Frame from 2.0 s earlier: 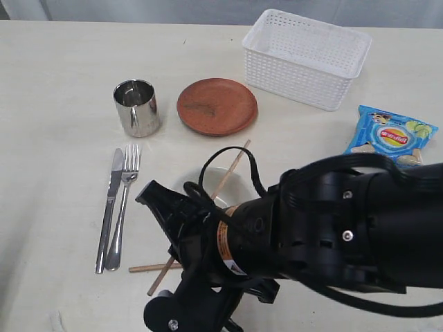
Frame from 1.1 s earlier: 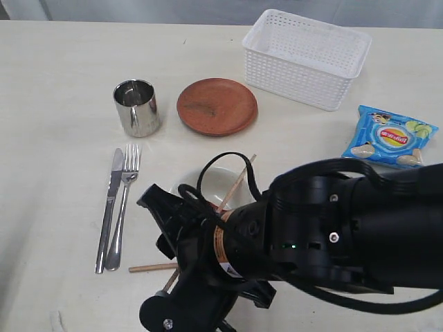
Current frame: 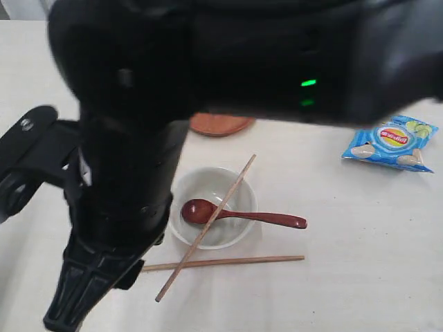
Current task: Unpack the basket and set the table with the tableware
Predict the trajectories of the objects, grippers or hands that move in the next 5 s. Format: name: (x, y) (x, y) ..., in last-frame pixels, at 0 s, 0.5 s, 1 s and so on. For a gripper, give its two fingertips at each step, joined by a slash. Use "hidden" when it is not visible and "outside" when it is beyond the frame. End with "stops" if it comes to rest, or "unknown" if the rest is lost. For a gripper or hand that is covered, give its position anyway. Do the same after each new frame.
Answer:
wooden chopstick: (217, 263) (217, 263) (217, 263) (217, 263) (217, 263) (214, 262) (191, 260) (149, 252) (111, 240) (112, 215) (138, 183)
robot's right gripper: (102, 285)/(126, 240) (105, 295)/(117, 257) (123, 292)/(127, 255) (137, 287)/(140, 253) (138, 282)/(140, 259) (138, 274)/(138, 269) (118, 262)/(118, 257) (61, 253)/(62, 247) (14, 224)/(16, 219) outside outside

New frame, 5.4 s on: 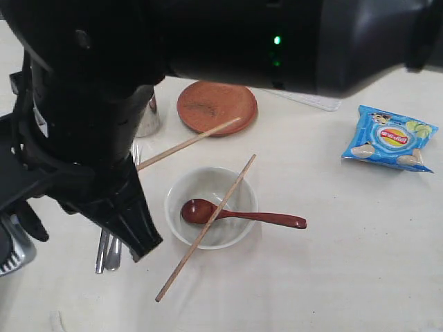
wooden chopstick: (159, 158) hidden hidden hidden hidden hidden hidden hidden hidden hidden (185, 242)
robot's right gripper: (74, 205)/(70, 199) (115, 274)/(111, 270) (143, 296)/(138, 293) (142, 296)/(137, 292) (147, 283)/(143, 279) (136, 286)/(131, 282) (134, 289)/(129, 285) (134, 289)/(129, 285) (121, 287)/(98, 255) (121, 164)/(124, 160) (74, 327)/(74, 327)

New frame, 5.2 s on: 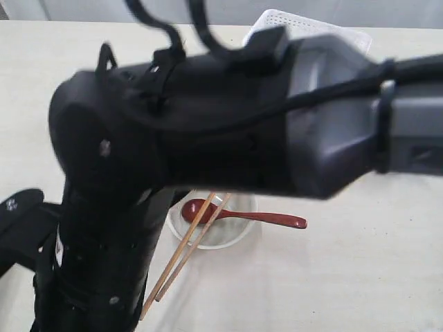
wooden chopstick: (185, 242) hidden hidden hidden hidden hidden hidden (195, 223) stops
robot's right gripper: outside outside (134, 319)/(134, 319) (125, 278)/(125, 278) outside (141, 308)/(141, 308) (128, 293)/(128, 293) (170, 186)/(170, 186) (230, 9)/(230, 9) outside outside

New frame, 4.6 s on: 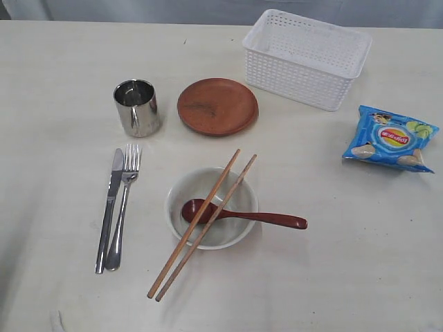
blue chip bag: (391, 139) (391, 139) (391, 139) (391, 139) (391, 139) (391, 139) (391, 139) (395, 140) (386, 107) (268, 44) (220, 68)
robot's right gripper: outside outside (283, 23)/(302, 34) (397, 49)/(407, 61) outside outside (391, 135)/(421, 155) (397, 157)/(429, 175) (405, 144)/(405, 144) (275, 55)/(275, 55) (228, 91)/(229, 91)

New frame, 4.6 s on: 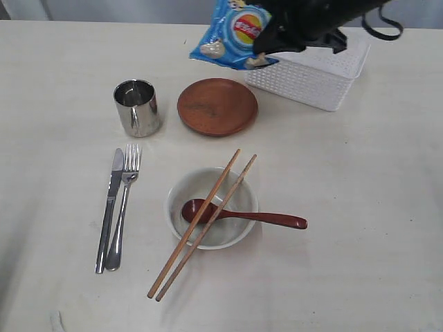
blue chip bag: (240, 33) (215, 77) (215, 106) stops
robot's right gripper: (252, 51)/(252, 51) (229, 91)/(230, 91) (218, 95)/(237, 99) (233, 18)/(240, 19) outside outside outside outside outside outside outside

